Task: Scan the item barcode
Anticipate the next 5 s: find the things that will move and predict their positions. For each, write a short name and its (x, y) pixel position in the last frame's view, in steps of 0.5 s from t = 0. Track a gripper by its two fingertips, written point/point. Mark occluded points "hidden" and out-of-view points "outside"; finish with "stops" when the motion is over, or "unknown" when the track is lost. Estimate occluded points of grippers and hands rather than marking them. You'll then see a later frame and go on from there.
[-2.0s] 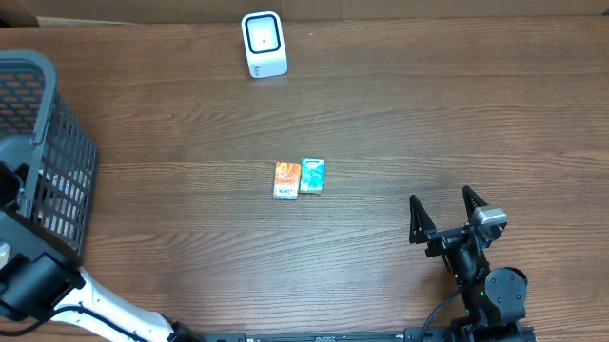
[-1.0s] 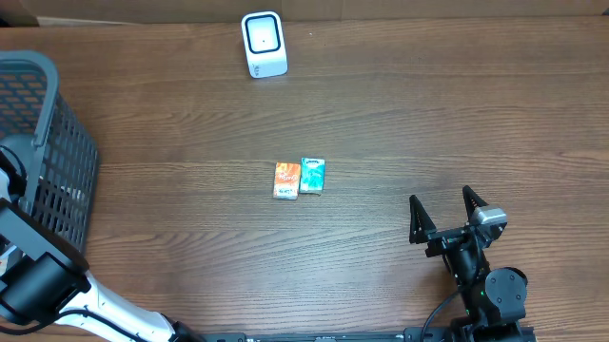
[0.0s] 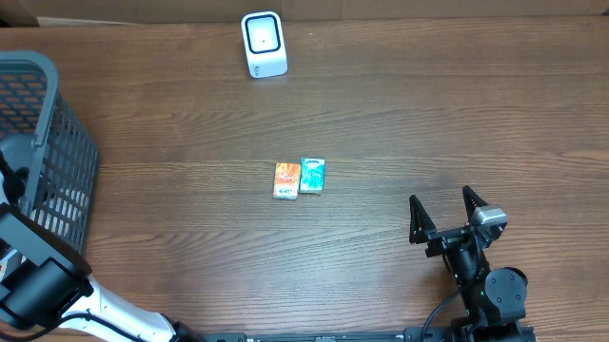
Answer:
white plastic pouch: (40, 207) (38, 209) (36, 213) (35, 212) (35, 211) (34, 211) (34, 211) (34, 211) (34, 211) (34, 211) (26, 206)
robot's left gripper: (13, 227)/(49, 200) (32, 225)/(49, 213) (39, 226)/(44, 222) (11, 206)/(14, 204) (1, 200)/(2, 200) outside (9, 212)/(31, 193) (9, 231)/(44, 202) (21, 241)/(51, 215) (29, 233)/(36, 227) (20, 227)/(27, 222)

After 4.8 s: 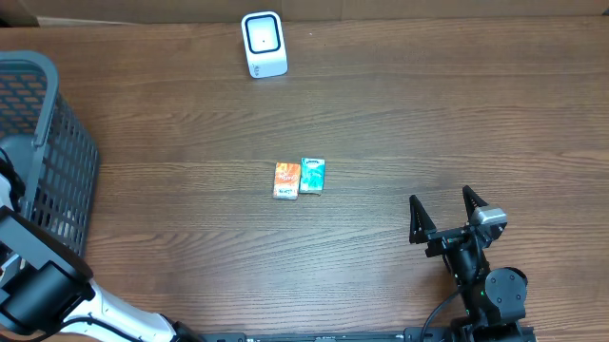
white plastic pouch: (34, 211) (17, 201) (4, 160) (47, 117) (105, 74) (177, 129) (219, 164) (241, 184) stops
robot's left gripper: (32, 237)/(39, 232) (4, 209)/(10, 203) outside outside (102, 54)/(108, 52) (198, 113)/(202, 112) (231, 149)/(235, 148) (246, 172)/(247, 172) (239, 155)/(251, 153) (130, 70)/(194, 58) outside/(37, 101)

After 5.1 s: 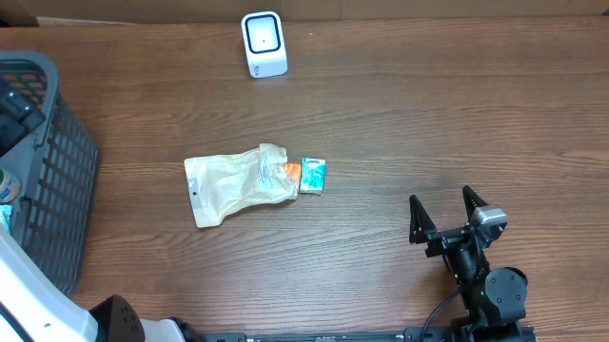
jar with green lid: (6, 186) (6, 186) (3, 186) (2, 186) (2, 186) (2, 186) (2, 186) (2, 186) (2, 186) (2, 188) (11, 135)
robot's left gripper: outside/(24, 110) outside/(31, 155) outside/(23, 152) outside/(28, 139) outside outside outside outside/(4, 226) outside/(2, 229) (3, 238)/(3, 238) (46, 205)/(58, 197)

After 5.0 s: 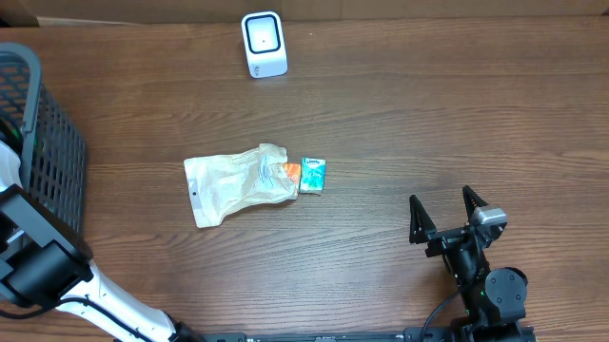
teal wrapped packet: hidden hidden (31, 201) (31, 201) (33, 207) (33, 207) hidden (79, 113) (238, 120) (358, 140) (367, 167)
jar with green lid: (11, 135) (24, 140) stops
robot's left gripper: (46, 205)/(58, 197) (40, 202)/(63, 188) (22, 182)/(48, 165) (1, 222)/(33, 191) (18, 220)/(44, 197) (34, 220)/(35, 219) outside (92, 81)/(93, 81) (274, 116)/(274, 116) (351, 147)/(351, 147) (344, 164)/(360, 163)

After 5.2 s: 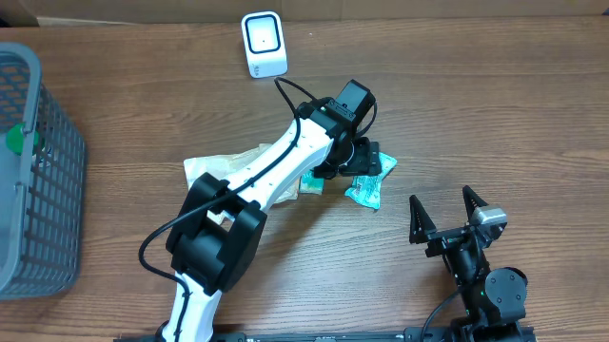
robot's left gripper: (336, 171)/(372, 169) (328, 168)/(372, 167) (187, 79)/(245, 71) outside/(38, 87) outside outside/(15, 111) outside/(42, 123) (6, 147)/(42, 127) (9, 144)/(42, 126) (18, 143)/(39, 132) (21, 153)/(41, 140)

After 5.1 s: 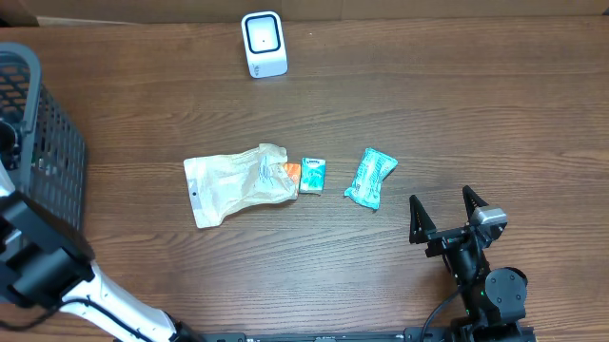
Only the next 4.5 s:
jar with green lid: (23, 150) hidden hidden (185, 90) (297, 114) (343, 134) stops
robot's left gripper: (17, 152)/(37, 139) outside (2, 95)/(31, 81) (162, 81)/(187, 79) (282, 94)/(304, 98) (333, 115)/(352, 122) (332, 125)/(351, 130) (324, 122)/(354, 130) (238, 62)/(295, 74) (101, 63)/(164, 66)

